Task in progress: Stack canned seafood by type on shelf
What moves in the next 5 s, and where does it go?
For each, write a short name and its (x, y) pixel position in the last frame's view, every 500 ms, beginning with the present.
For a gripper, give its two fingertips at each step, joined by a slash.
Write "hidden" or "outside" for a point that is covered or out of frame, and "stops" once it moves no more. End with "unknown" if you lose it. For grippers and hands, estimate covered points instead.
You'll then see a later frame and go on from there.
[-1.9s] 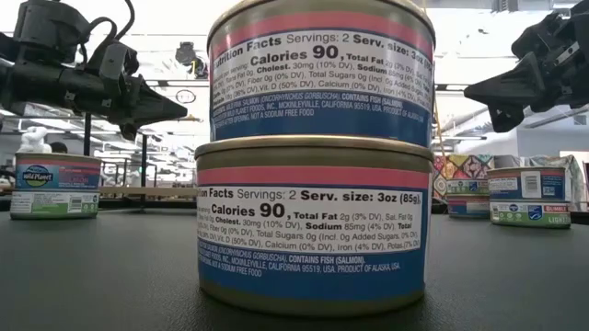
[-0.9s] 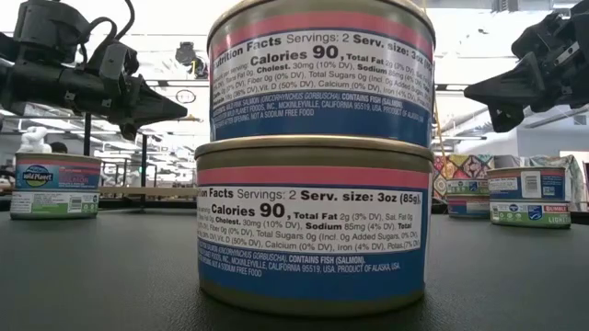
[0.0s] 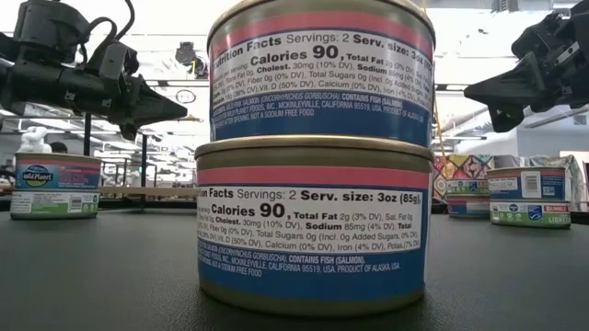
blue and pink salmon can: (58, 173) (58, 173) (58, 173) (58, 173) (58, 173) (58, 173) (58, 173) (59, 172) (65, 170) (71, 168) (108, 157)
left gripper: (186, 113)/(186, 110) (186, 113)/(186, 110) (186, 114)/(186, 111) (176, 109)/(176, 106) (159, 98)/(159, 95) (121, 99)/(121, 96) (83, 125)/(89, 121) (69, 142)/(80, 138) (67, 147)/(75, 143) (64, 151)/(71, 149) (101, 144)/(106, 143)
right gripper: (464, 94)/(464, 90) (461, 74)/(462, 71) (462, 44)/(463, 40) (447, 32)/(448, 29) (420, 33)/(420, 29) (394, 40)/(394, 37) (391, 57)/(390, 53) (391, 67)/(390, 63) (390, 69)/(388, 65) (389, 71)/(387, 68) (386, 74)/(384, 70)

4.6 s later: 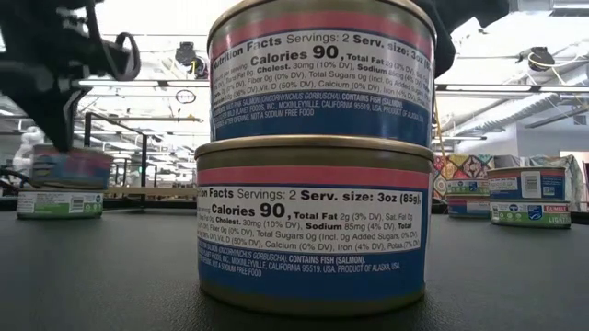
blue and pink salmon can: (72, 167) (116, 155) (151, 156) (167, 165) (167, 174) stops
left gripper: (63, 152)/(70, 150) (110, 142)/(115, 141) (148, 146)/(150, 144) (167, 157)/(168, 154) (167, 166)/(168, 163) (169, 169)/(168, 166) (173, 161)/(169, 158) (174, 120)/(172, 116) (176, 79)/(175, 75) (178, 54)/(177, 50) outside
right gripper: (388, 72)/(387, 68) (386, 74)/(384, 71) (381, 77)/(379, 74) (376, 80)/(374, 76) (374, 82)/(372, 78) (373, 83)/(371, 79) (373, 82)/(372, 79) (377, 81)/(375, 77) (380, 79)/(378, 75) (384, 80)/(382, 77) (388, 85)/(385, 82)

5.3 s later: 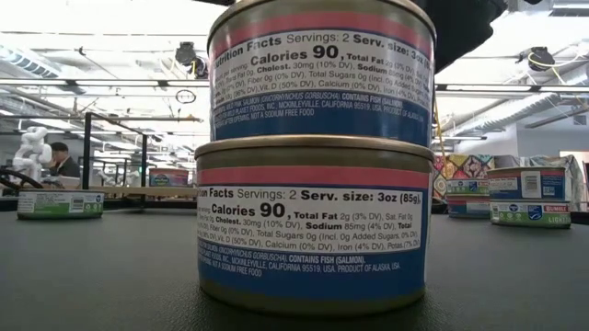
blue and pink salmon can: (321, 71) (321, 71) (321, 71) (327, 59) (333, 48) (261, 84) (188, 134) (154, 162) (147, 171) stops
left gripper: outside outside (267, 28)/(214, 79) (274, 17)/(237, 51) (281, 7)/(260, 23) (230, 60)/(233, 56) (177, 120)/(179, 118) (147, 150)/(151, 147) (143, 161)/(146, 158) (145, 160)/(147, 156) (147, 157)/(149, 152)
right gripper: (391, 88)/(387, 85) (391, 89)/(387, 85) (390, 89)/(387, 85) (388, 90)/(384, 86) (387, 91)/(382, 86) (384, 96)/(378, 90) (387, 103)/(382, 97) (380, 122)/(374, 116) (386, 115)/(381, 109) stops

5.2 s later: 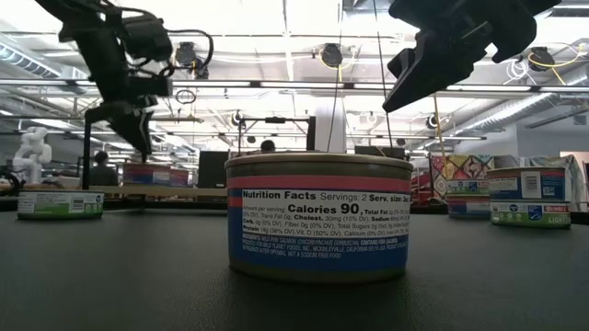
left gripper: (148, 156)/(150, 151) (181, 108)/(183, 105) (229, 77)/(233, 72) (283, 122)/(289, 114) (283, 139)/(293, 124) (288, 158)/(296, 146) (293, 172)/(299, 162) (290, 165)/(296, 158) (289, 160)/(295, 153) (292, 160)/(298, 153) (281, 168)/(287, 159)

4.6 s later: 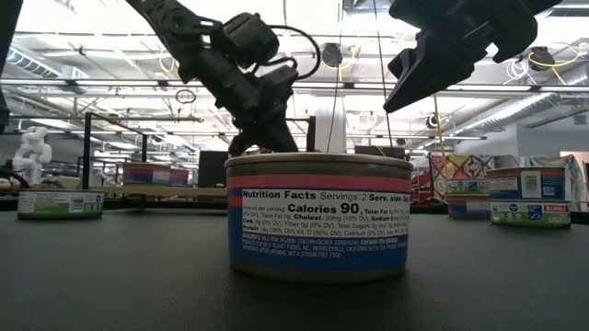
blue and pink salmon can: hidden hidden hidden hidden hidden hidden hidden (278, 131) (233, 129) (191, 139) (176, 149)
left gripper: (293, 160)/(298, 153) (278, 170)/(284, 161) (292, 130)/(297, 124) (282, 152)/(298, 143) (266, 180)/(292, 165) (261, 191)/(286, 176) (277, 172)/(294, 160) (262, 130)/(271, 122) (222, 119)/(227, 114) (187, 131)/(190, 127) (175, 141)/(178, 138)

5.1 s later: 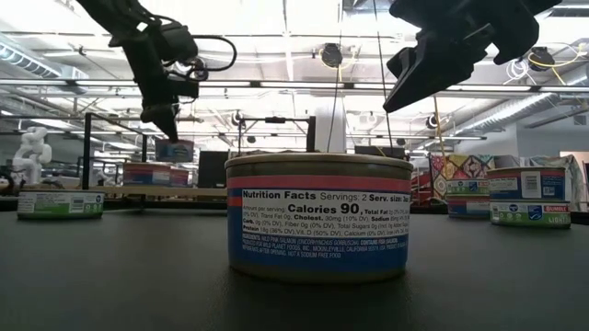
left gripper: (174, 143)/(177, 141) (170, 152)/(173, 149) (170, 153)/(172, 149) (169, 146)/(171, 141) (174, 123)/(177, 118) (183, 92)/(187, 87) (92, 68)/(121, 56) (28, 76)/(47, 67) (9, 93)/(21, 84) outside outside
right gripper: (387, 112)/(383, 107) (387, 112)/(383, 107) (387, 112)/(383, 107) (387, 112)/(383, 107) (385, 109)/(380, 103) (380, 103)/(375, 97) (377, 100)/(373, 94) (374, 95)/(370, 89) (373, 94)/(369, 88) stops

